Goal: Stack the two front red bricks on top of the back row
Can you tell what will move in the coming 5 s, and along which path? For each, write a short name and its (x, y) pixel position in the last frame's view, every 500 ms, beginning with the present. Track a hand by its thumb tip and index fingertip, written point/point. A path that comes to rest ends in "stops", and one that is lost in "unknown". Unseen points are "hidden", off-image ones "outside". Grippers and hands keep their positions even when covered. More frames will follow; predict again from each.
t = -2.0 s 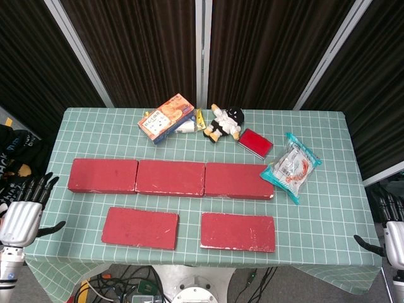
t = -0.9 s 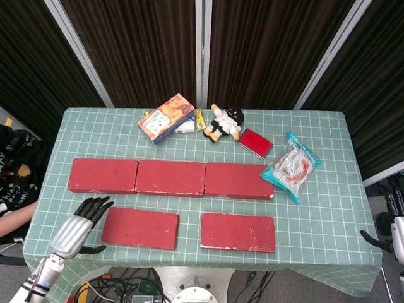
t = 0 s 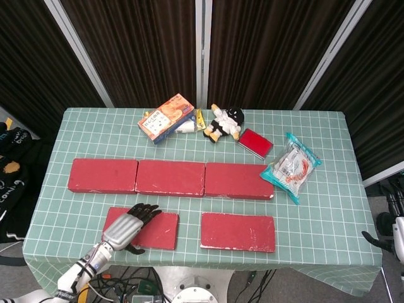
red brick: (140, 228) (140, 226) (139, 222) (138, 209) (139, 174) stops
left robot hand: (145, 251)/(161, 211) (146, 246)/(160, 207) (145, 242)/(160, 201) (143, 230)/(160, 188) (145, 193)/(158, 151) (141, 190)/(155, 151) stops

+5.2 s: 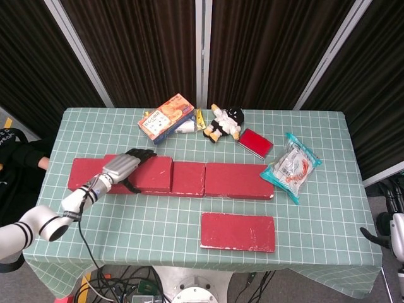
red brick with chipped edges: (238, 232) (238, 232) (238, 232) (238, 232) (238, 232) (238, 232) (238, 232) (238, 229) (235, 215) (229, 188) (219, 174)
left robot hand: (141, 191)/(157, 155) (122, 193)/(137, 152) (75, 212)/(71, 167) (57, 222)/(37, 180) (55, 224)/(36, 182) (54, 226)/(38, 185) (56, 228)/(46, 184) (57, 228)/(47, 184) (56, 227)/(46, 183) (55, 227)/(43, 183) (54, 228)/(38, 186)
right robot hand: (360, 228)/(378, 183) (361, 228)/(379, 181) (332, 233)/(334, 185) (283, 249)/(267, 207) (258, 261)/(239, 219) (250, 255)/(234, 214) (246, 253)/(231, 213) (244, 250)/(232, 209) (242, 235)/(230, 195) (238, 207)/(222, 168) (230, 191)/(214, 154)

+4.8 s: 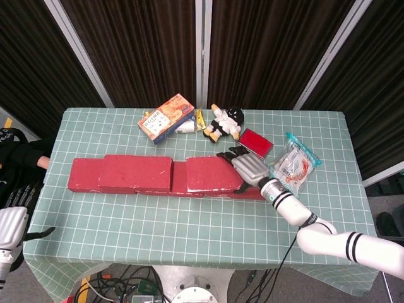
red brick with chipped edges: (223, 174) (211, 173) (208, 174) (207, 175) (206, 174) (205, 175) stops
left robot hand: (54, 228)/(39, 185) (53, 229)/(36, 187) (53, 229)/(38, 187) (54, 230)/(42, 187) (54, 231)/(45, 188) stops
right robot hand: (234, 191)/(217, 155) (221, 191)/(206, 154) (217, 191)/(203, 155) (215, 192)/(202, 156) (214, 191)/(201, 155) (213, 192)/(200, 156) (212, 193)/(200, 158) (211, 193)/(198, 157) stops

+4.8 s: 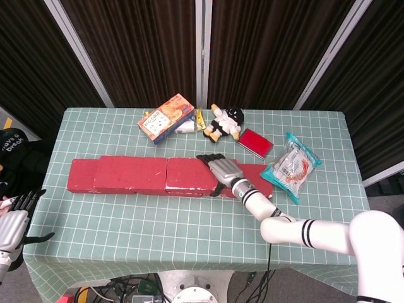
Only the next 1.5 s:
right robot hand: (210, 195)/(196, 157) (211, 193)/(197, 154) (224, 192)/(210, 150) (275, 204)/(269, 159)

